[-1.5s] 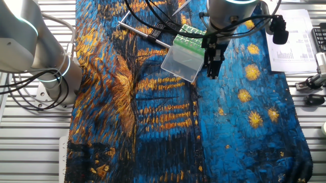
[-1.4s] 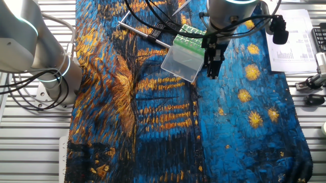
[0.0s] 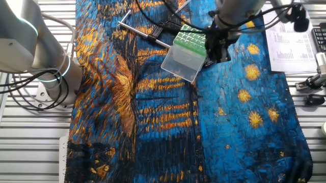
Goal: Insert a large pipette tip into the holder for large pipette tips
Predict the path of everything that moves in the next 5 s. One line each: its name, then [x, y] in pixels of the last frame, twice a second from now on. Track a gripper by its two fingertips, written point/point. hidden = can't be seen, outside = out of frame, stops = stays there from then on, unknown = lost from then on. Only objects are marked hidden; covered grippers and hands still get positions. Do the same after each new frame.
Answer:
black robot gripper: [209, 62]/[215, 63] [212, 52]/[218, 53] [215, 43]/[221, 44] [216, 38]/[222, 39] [217, 37]/[223, 38] [214, 29]/[219, 30] [211, 22]/[216, 23] [209, 17]/[214, 18] outside outside outside

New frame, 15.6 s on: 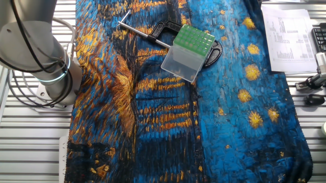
large clear pipette tip: hidden hidden [188, 2] [188, 2] [188, 2] hidden hidden [207, 3] stops

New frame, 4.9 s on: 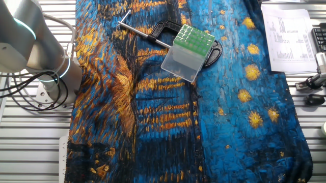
large clear pipette tip: [205, 3] [205, 3] [206, 5] [208, 11] [207, 11] [202, 10] [198, 11] [195, 14] [193, 17] [192, 18] hidden

